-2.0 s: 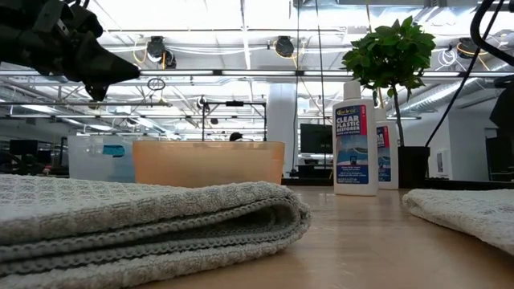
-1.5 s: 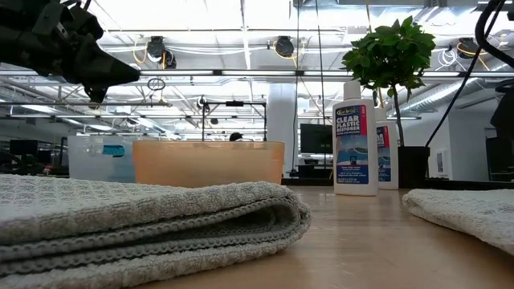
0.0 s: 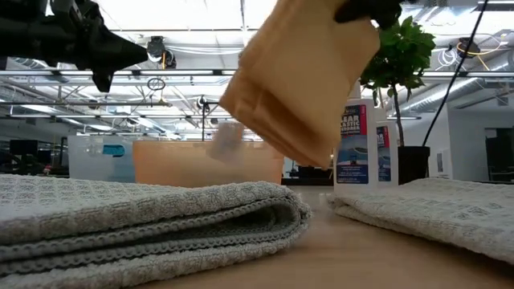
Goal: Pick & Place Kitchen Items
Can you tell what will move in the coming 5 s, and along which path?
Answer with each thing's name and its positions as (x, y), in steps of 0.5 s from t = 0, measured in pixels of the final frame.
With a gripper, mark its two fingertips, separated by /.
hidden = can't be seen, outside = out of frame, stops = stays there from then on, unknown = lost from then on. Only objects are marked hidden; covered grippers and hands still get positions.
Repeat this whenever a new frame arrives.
orange folded towel: (300, 80) (299, 95) (299, 96) (297, 97) (297, 99) (292, 97) (281, 88) (268, 82) (252, 89) (237, 96) (224, 93)
robot's left gripper: (149, 57)/(148, 53) (163, 58)/(161, 50) (209, 32)/outside outside (307, 30)/(309, 1) (312, 50)/(319, 25) (318, 35)/(317, 21) outside outside (227, 39)/(227, 38) (226, 35)/(225, 33)
robot's right gripper: (333, 15)/(333, 15) (314, 30)/(314, 30) (323, 28)/(323, 28) (322, 30)/(322, 30) (322, 31)/(322, 31) (323, 32)/(323, 32) (323, 32)/(323, 32) (335, 11)/(335, 13) outside (338, 4)/(338, 5) (338, 4)/(338, 4)

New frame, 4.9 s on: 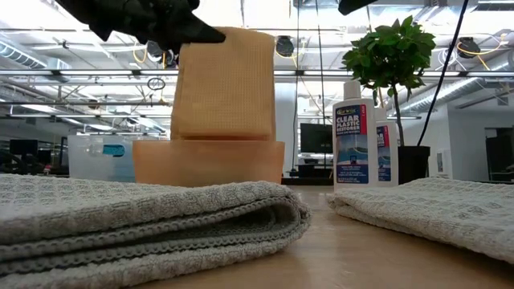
orange folded towel: (224, 102) (226, 59) (220, 28) (218, 33) (220, 45) (223, 60) (219, 72) (214, 84) (213, 102) (222, 110) (228, 74)
robot's left gripper: (225, 41)/(225, 39) (230, 5)/(230, 3) outside outside outside (214, 16)/(213, 15) outside (214, 19)/(213, 17) (219, 48)/(219, 46) (231, 68)/(230, 67) outside

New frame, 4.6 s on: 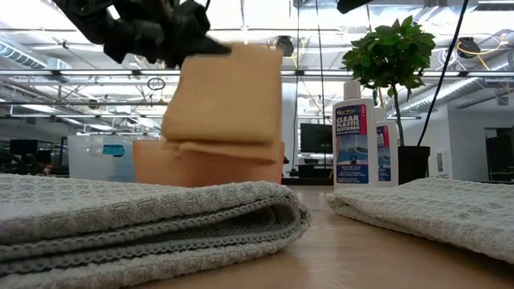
orange folded towel: (225, 111) (228, 65) (221, 76) (216, 105) (216, 113) (214, 115) (214, 120) (216, 135) (214, 154) (212, 165) (210, 169)
robot's left gripper: (232, 54)/(231, 52) outside outside (228, 53)/(227, 51) (232, 64)/(232, 63) (228, 80)/(228, 79) (222, 95)/(222, 94) (222, 100)/(222, 99) (230, 130)/(230, 129) (229, 147)/(230, 146) (213, 157)/(220, 157)

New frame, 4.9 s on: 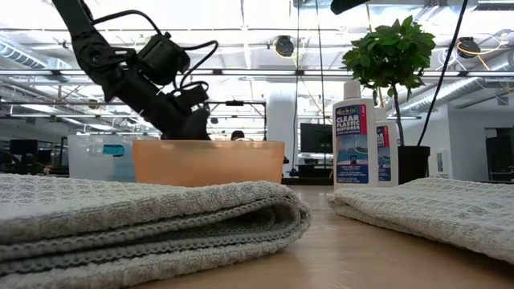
clear bin with blue handle: (115, 163) (115, 163) (105, 162) (99, 162) stops
robot's left gripper: (216, 156)/(222, 155) (210, 141)/(222, 142) (211, 167)/(219, 163) (212, 165)/(220, 164) (184, 113)/(191, 107) (76, 118)/(96, 121) (64, 132)/(85, 140) (82, 142)/(101, 150) (85, 133)/(103, 139) (126, 109)/(139, 105) (171, 63)/(173, 46)
robot's right gripper: (330, 4)/(330, 4) (330, 4)/(330, 4) (329, 3)/(329, 3) (329, 3)/(329, 3) (329, 3)/(329, 3) (329, 3)/(329, 3) (328, 2)/(328, 2) (328, 2)/(328, 2) (328, 2)/(328, 2) outside outside

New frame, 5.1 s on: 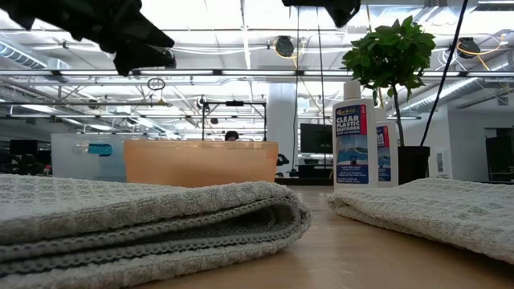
grey waffle towel: (442, 212) (442, 212) (444, 213) (444, 214) (394, 168) (345, 122) (311, 103) (306, 115) (309, 116) (305, 115) (291, 110)
robot's left gripper: (175, 61)/(175, 44) (176, 69)/(175, 51) (176, 70)/(175, 52) (175, 71)/(174, 53) (176, 70)/(175, 53) (180, 55)/(180, 33) (199, 29)/(196, 1) (259, 18)/outside (293, 42)/(294, 12) (302, 67)/(305, 38) (294, 30)/(294, 28)
robot's right gripper: outside (324, 106)/(309, 123) (403, 195)/(381, 202) (433, 228)/(416, 234) (431, 192)/(429, 192) (355, 18)/(355, 18) (318, 35)/(318, 35) (312, 38)/(312, 39) (312, 39)/(312, 39) (312, 39)/(312, 39) (309, 31)/(309, 33)

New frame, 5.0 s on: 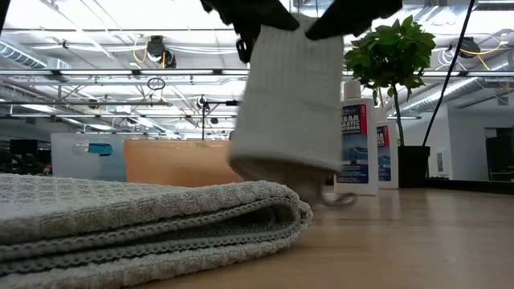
grey waffle towel: (291, 110) (225, 44) (217, 93) (213, 86) (205, 98) (202, 116) (202, 133) (201, 150) (201, 155) (201, 160) (201, 162)
robot's left gripper: (294, 30)/(294, 28) outside (218, 24)/(218, 23) (214, 17)/(214, 16) (210, 26)/(210, 25) (218, 71)/(217, 70) (219, 93)/(219, 93) (215, 119)/(215, 119) (210, 147)/(211, 147) (200, 124)/(207, 126) (193, 149)/(196, 151)
robot's right gripper: (309, 31)/(309, 33) outside outside outside outside outside outside outside outside stops

